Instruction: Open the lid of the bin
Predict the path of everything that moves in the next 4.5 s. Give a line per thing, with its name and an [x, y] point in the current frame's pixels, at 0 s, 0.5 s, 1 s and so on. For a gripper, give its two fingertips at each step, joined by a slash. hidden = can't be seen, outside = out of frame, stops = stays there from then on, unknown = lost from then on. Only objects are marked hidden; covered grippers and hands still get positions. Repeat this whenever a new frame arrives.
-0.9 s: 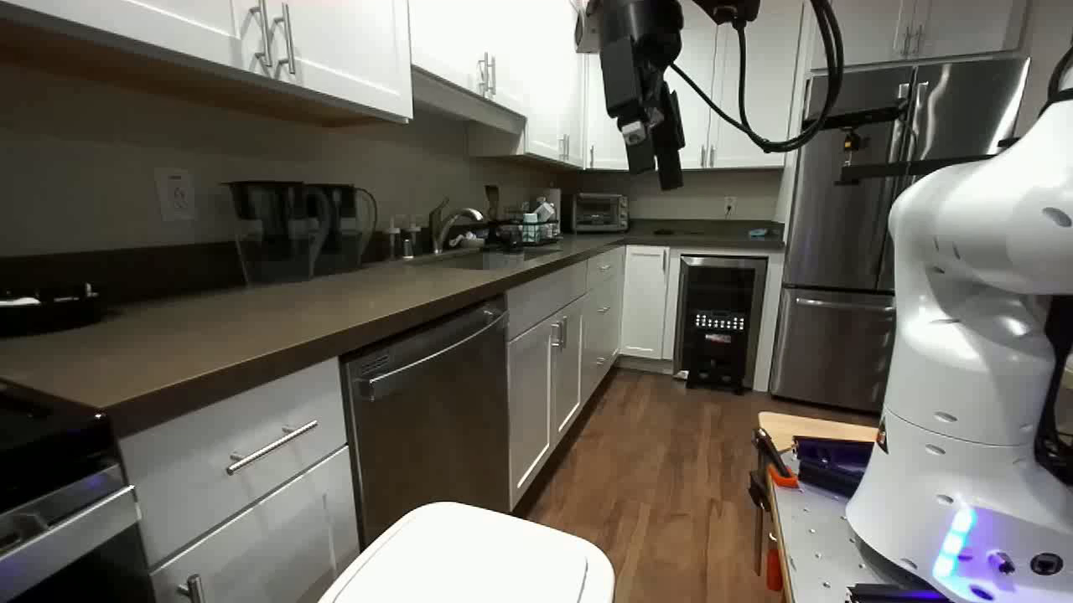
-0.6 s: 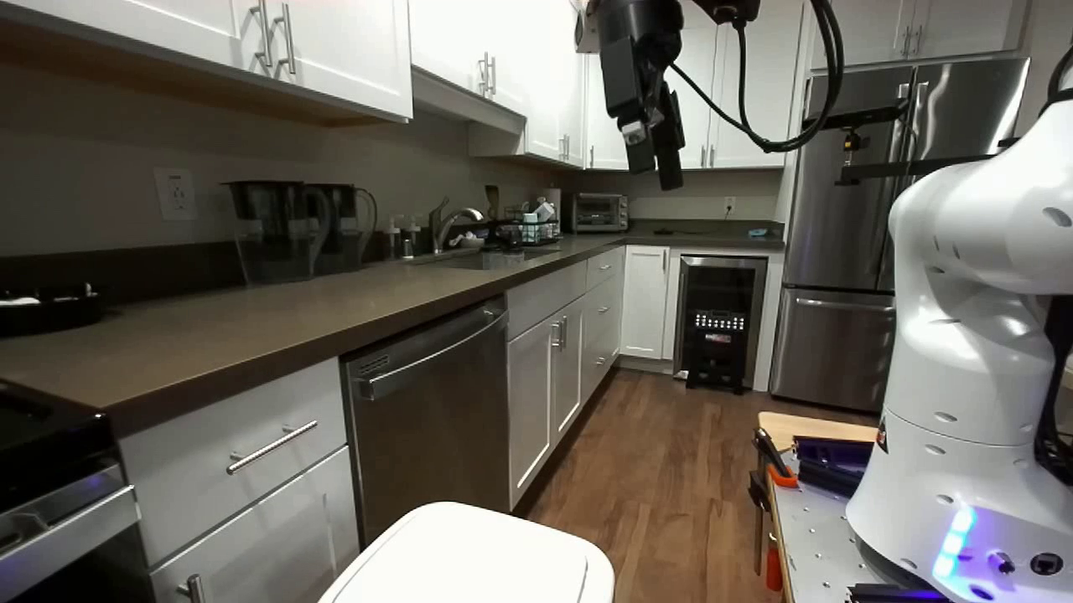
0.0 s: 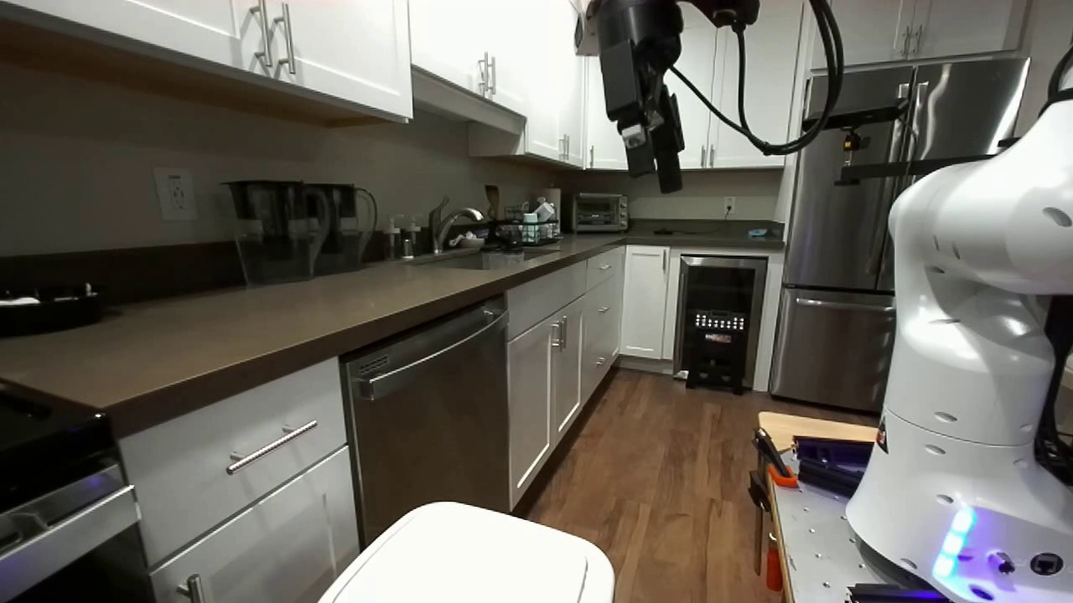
white bin lid: [468, 578] [468, 578] [468, 578] [468, 578] [468, 578] [468, 578] [468, 578] [461, 571] [446, 556] [438, 548]
gripper: [672, 192]/[644, 179] [645, 266]/[624, 265] [615, 349]/[597, 362] [613, 436]/[597, 463] [621, 506]/[612, 541] [619, 554]/[616, 586] [607, 582]/outside outside outside [608, 590]/[608, 593]

